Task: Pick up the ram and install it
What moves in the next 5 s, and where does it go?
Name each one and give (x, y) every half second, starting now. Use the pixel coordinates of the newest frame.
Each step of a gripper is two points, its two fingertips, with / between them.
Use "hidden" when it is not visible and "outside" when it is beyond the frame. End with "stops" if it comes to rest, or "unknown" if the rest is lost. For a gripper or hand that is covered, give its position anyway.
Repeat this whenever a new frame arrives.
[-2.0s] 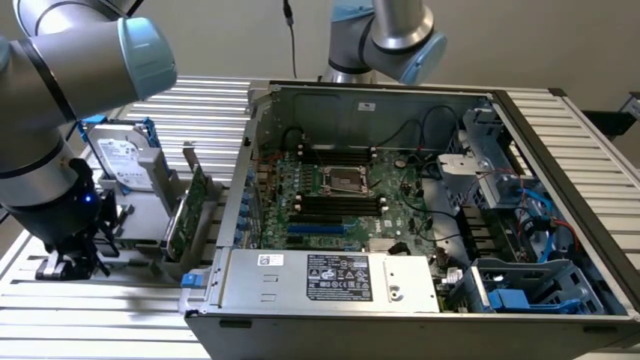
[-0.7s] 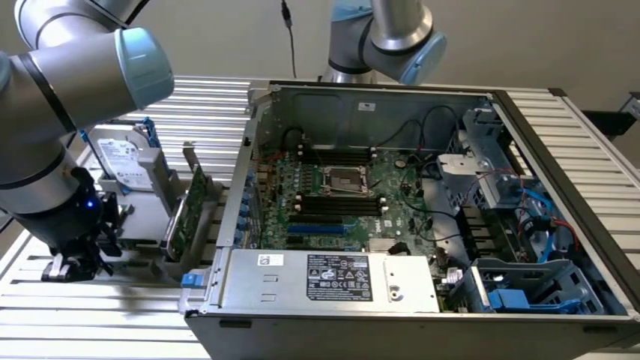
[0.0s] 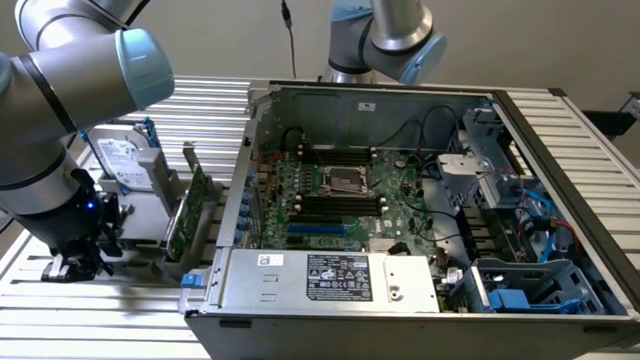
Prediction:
green RAM stick: (105, 262) (105, 262) (105, 262) (105, 262) (105, 262) (104, 261) (99, 256) (95, 252) (88, 245) (81, 236) (79, 226)
gripper: (110, 259)/(101, 277) (110, 260)/(102, 276) (109, 262)/(103, 274) (108, 265)/(105, 271) (107, 266)/(105, 270) (107, 267)/(106, 269) (105, 265)/(104, 267) (99, 257)/(98, 260) (92, 249)/(90, 251) (84, 240)/(83, 242) (81, 230)/(80, 232)

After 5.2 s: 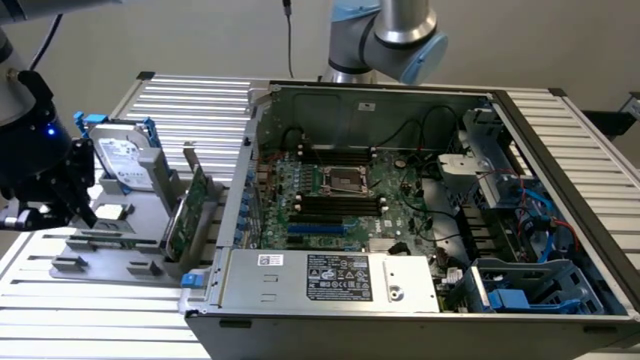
green RAM stick: (78, 222) (89, 211) (99, 200) (110, 189) (120, 175) (129, 158) (147, 143) (166, 130) (185, 117) (208, 110) (236, 112)
gripper: (82, 225)/(81, 228) (86, 214)/(85, 217) (95, 203)/(93, 205) (107, 189)/(105, 192) (120, 175)/(118, 178) (134, 160)/(132, 163) (150, 143)/(148, 145) (167, 124)/(166, 127) (189, 112)/(188, 114) (215, 111)/(214, 113) (243, 114)/(242, 116)

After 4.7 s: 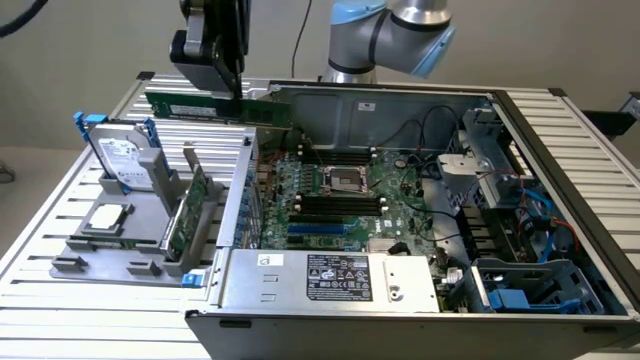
green RAM stick: (219, 111) (247, 113) (272, 115) (295, 116) (307, 118) (319, 120) (332, 122) (340, 124) (341, 125) (342, 127) (346, 130)
gripper: (226, 112)/(225, 114) (253, 115)/(252, 117) (278, 116)/(278, 119) (300, 118)/(300, 121) (319, 120)/(319, 123) (334, 123)/(334, 125) (342, 124)/(342, 126) (345, 125)/(345, 127) (346, 126)/(346, 128) (346, 129)/(346, 131) (347, 132)/(348, 134)

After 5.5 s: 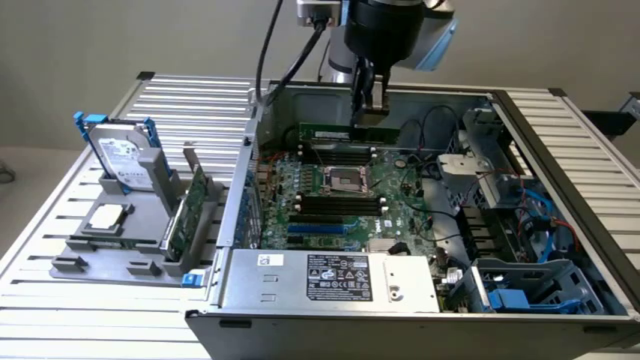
green RAM stick: (349, 133) (350, 135) (351, 136) (352, 138) (352, 140) (351, 142) (351, 144) (351, 146) (349, 148) (348, 152) (347, 156)
gripper: (353, 135)/(354, 137) (359, 137)/(359, 139) (357, 136)/(357, 138) (356, 139)/(356, 141) (355, 144)/(355, 145) (355, 146)/(355, 148) (355, 146)/(355, 148) (355, 146)/(355, 148) (354, 148)/(355, 150) (353, 152)/(353, 154) (352, 157)/(352, 159)

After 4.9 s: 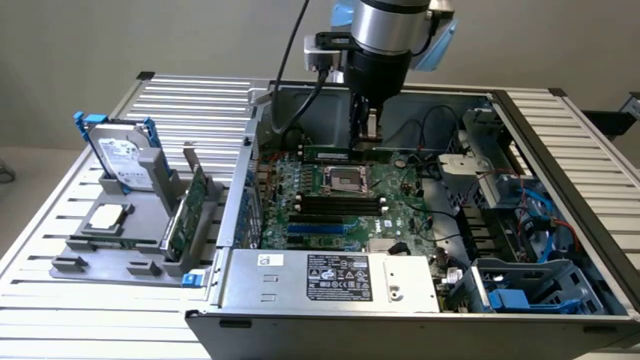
green RAM stick: (347, 155) (346, 159) (345, 164) (345, 170) (345, 176) (344, 183) (344, 189) (343, 193) (342, 197) stops
gripper: (352, 156)/(352, 158) (351, 160)/(351, 162) (351, 165)/(351, 167) (350, 169)/(350, 171) (349, 176)/(349, 178) (349, 184)/(349, 186) (348, 189)/(349, 191) (348, 192)/(348, 194) (347, 196)/(347, 198) stops

